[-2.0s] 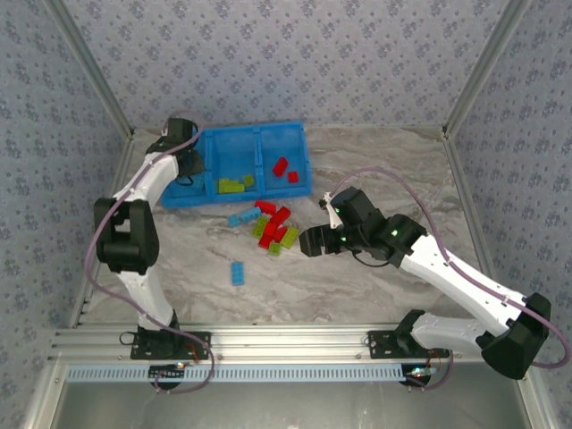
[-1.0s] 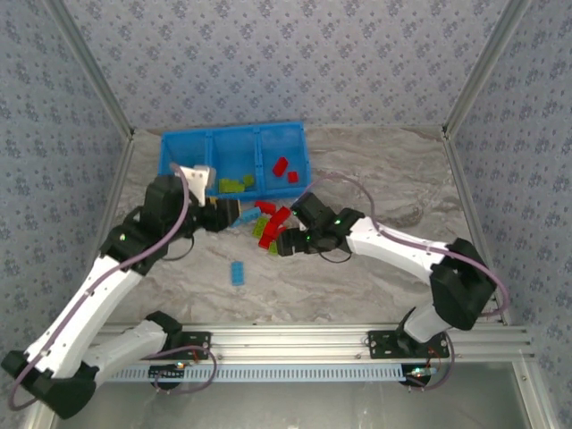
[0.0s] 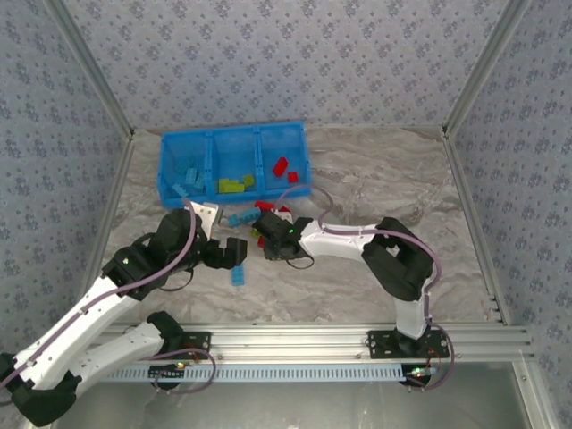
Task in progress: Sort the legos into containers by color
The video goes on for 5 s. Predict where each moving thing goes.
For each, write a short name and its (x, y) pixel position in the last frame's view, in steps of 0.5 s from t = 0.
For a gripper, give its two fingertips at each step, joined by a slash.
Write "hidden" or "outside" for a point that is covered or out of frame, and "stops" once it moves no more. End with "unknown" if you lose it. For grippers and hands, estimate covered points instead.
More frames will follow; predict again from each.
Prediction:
robot's left gripper: (212, 237)/(244, 244) (207, 235)/(239, 240) (175, 235)/(211, 231) (175, 243)/(210, 237) (196, 237)/(227, 223) (215, 229)/(236, 218) (219, 226)/(239, 217) (221, 228)/(229, 225) (179, 174)/(188, 168) (171, 160)/(184, 151) (194, 178)/(213, 171)
robot's right gripper: (272, 250)/(282, 250) (276, 226)/(285, 225) (229, 164)/(238, 161) (221, 169)/(239, 159) (265, 196)/(297, 179) (299, 239)/(331, 230) (301, 235)/(333, 229) (291, 239)/(321, 232) (287, 240)/(317, 233) (289, 241)/(320, 234) (292, 234)/(324, 230)

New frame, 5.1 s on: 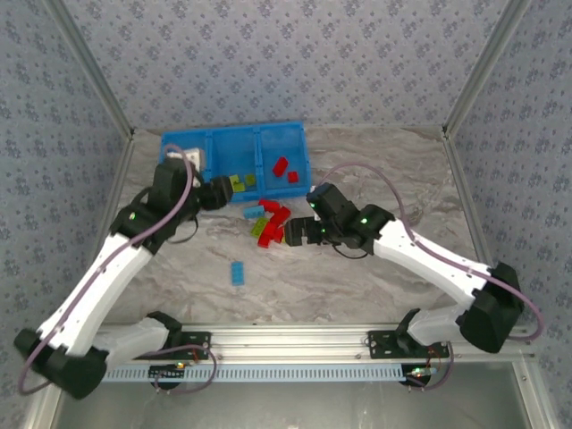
small green brick: (233, 180) (233, 180) (233, 180) (233, 180) (233, 180) (233, 180) hidden hidden hidden hidden (245, 164)
long green brick: (290, 234) (290, 234) (290, 234) hidden (293, 220) (266, 196) (225, 171) hidden hidden hidden (223, 182)
robot's left gripper: (205, 187)/(225, 183) (218, 243)/(249, 250) (215, 243)/(247, 249) (212, 245)/(245, 251) (210, 243)/(243, 249) (192, 234)/(225, 234) (179, 242)/(212, 240) (177, 250)/(211, 247) (203, 248)/(236, 250) (245, 243)/(272, 247) (260, 240)/(274, 244)
robot's right gripper: (291, 233)/(323, 230) (283, 240)/(310, 233) (280, 239)/(304, 226) (288, 236)/(302, 227) (302, 241)/(310, 238) (268, 207)/(277, 202) (226, 183)/(233, 179) (222, 183)/(233, 176) (258, 186)/(277, 174) (304, 257)/(335, 243) (307, 259)/(339, 247)

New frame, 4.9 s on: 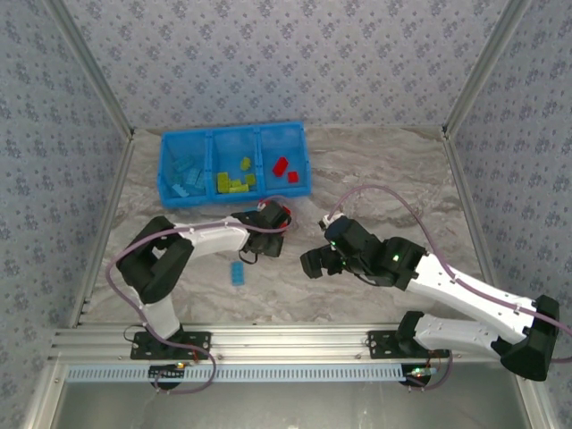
robot's left gripper: (257, 242)/(274, 246) (268, 238)/(276, 241) (280, 170)/(289, 171) (279, 156)/(294, 159) (256, 199)/(276, 202) (223, 275)/(250, 273) (241, 278)/(249, 278) (213, 221)/(221, 219) (186, 159)/(194, 155) (182, 151)/(194, 143) (224, 192)/(239, 192)
robot's right gripper: (307, 259)/(339, 247) (307, 258)/(339, 247) (315, 252)/(347, 243) (318, 251)/(351, 243) (313, 248)/(346, 241) (302, 247)/(335, 240) (303, 248)/(335, 241) (303, 249)/(336, 241) (306, 249)/(339, 242) (309, 249)/(342, 243) (289, 246)/(321, 239)

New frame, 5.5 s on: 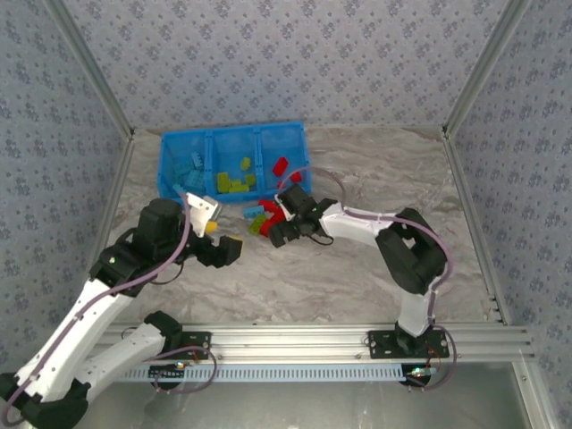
long red brick: hidden hidden hidden (285, 166) hidden (277, 153) (277, 153) (277, 153) (277, 153) (279, 156) (281, 160)
long red brick: (267, 228) (266, 226) (266, 225) (266, 225) (266, 225) (266, 225) hidden hidden hidden hidden (273, 151)
long green brick: (257, 224) (254, 223) (254, 223) (254, 223) (254, 223) (254, 223) hidden hidden (247, 219) stops
long red brick: (280, 166) (280, 166) (280, 166) (278, 171) (274, 178) stops
robot's left gripper: (217, 226)/(242, 241) (217, 229)/(244, 244) (213, 228)/(241, 242) (207, 226)/(236, 239) (207, 228)/(237, 238) (241, 230)/(270, 239) (260, 223)/(275, 231) (269, 227)/(275, 230) (280, 156)/(288, 159) (281, 144)/(291, 148) (269, 152)/(286, 157)
robot's right gripper: (276, 236)/(302, 222) (270, 233)/(283, 225) (281, 219)/(294, 212) (277, 165)/(291, 160) (278, 162)/(297, 156) (308, 229)/(337, 220) (315, 251)/(345, 245) stops

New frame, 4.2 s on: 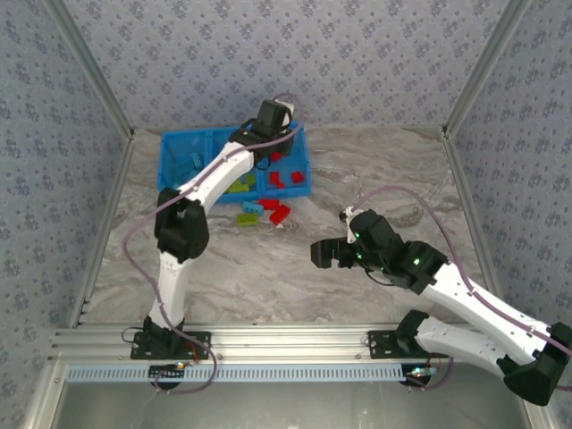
small green brick: hidden hidden hidden (245, 164) (245, 164) (245, 164) (245, 164) (248, 161) (248, 158) (247, 154) (246, 152)
long green brick: (247, 219) (247, 219) (247, 219) hidden hidden hidden hidden (239, 166) (237, 170) (236, 174) (234, 177)
robot's left gripper: (279, 136)/(287, 138) (279, 141)/(293, 146) (241, 185)/(262, 186) (230, 219)/(260, 218) (238, 220)/(260, 219) (239, 222)/(257, 221) (220, 158)/(239, 157) (226, 149)/(247, 147) (225, 162)/(254, 161) (220, 234)/(248, 239) (218, 258)/(246, 262)
robot's right gripper: (314, 250)/(344, 245) (316, 248)/(346, 244) (314, 248)/(344, 244) (308, 248)/(338, 244) (309, 247)/(339, 243) (308, 248)/(338, 244) (307, 248)/(337, 244) (311, 250)/(341, 245) (308, 249)/(338, 244) (277, 237)/(305, 222) (272, 222)/(295, 204)

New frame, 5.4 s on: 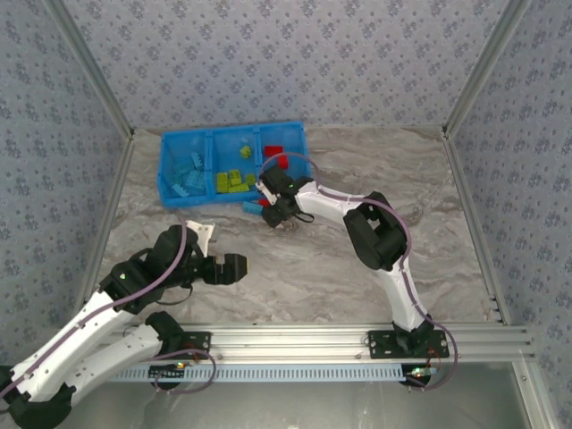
long red brick: hidden hidden (285, 175) hidden hidden (294, 165) stops
long blue brick: (253, 208) (253, 208) (253, 208) (253, 208) (253, 208) (253, 208) (251, 210) (248, 213) (224, 194) (192, 167) (193, 175)
robot's left gripper: (218, 260)/(246, 263) (223, 260)/(251, 262) (220, 258)/(249, 259) (220, 255)/(249, 254) (224, 228)/(250, 215) (233, 214)/(252, 198) (239, 215)/(253, 203) (247, 215)/(251, 212) (213, 183)/(218, 179) (170, 165)/(176, 162) (165, 162)/(181, 152)
robot's right gripper: (272, 218)/(285, 208) (282, 216)/(296, 206) (277, 163)/(293, 157) (273, 165)/(295, 156) (302, 188)/(332, 179) (316, 210)/(347, 203) (316, 210)/(348, 203) (317, 210)/(349, 203) (290, 229)/(318, 219) (264, 248)/(291, 233) (270, 238)/(300, 227)

